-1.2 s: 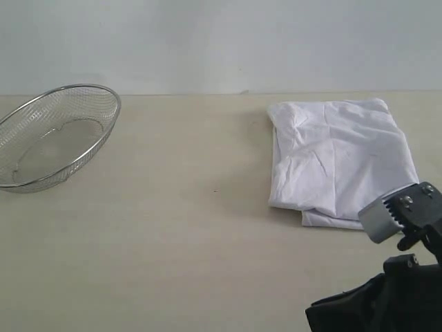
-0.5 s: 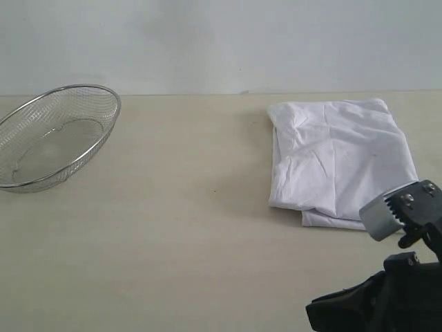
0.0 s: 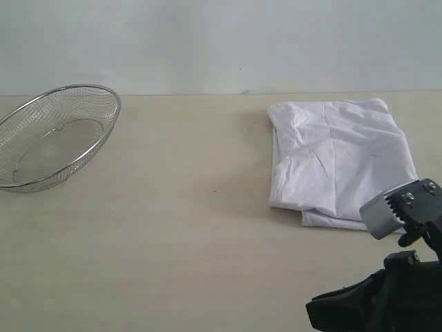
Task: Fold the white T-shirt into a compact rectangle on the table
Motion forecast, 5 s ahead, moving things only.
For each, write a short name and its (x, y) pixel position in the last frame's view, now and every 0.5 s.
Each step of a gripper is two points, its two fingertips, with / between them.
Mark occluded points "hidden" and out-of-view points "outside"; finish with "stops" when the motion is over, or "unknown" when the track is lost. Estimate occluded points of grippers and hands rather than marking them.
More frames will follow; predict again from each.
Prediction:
robot's right gripper: (310, 314)/(310, 314) (310, 313)/(310, 313) (312, 306)/(312, 306) outside outside outside outside outside outside stops

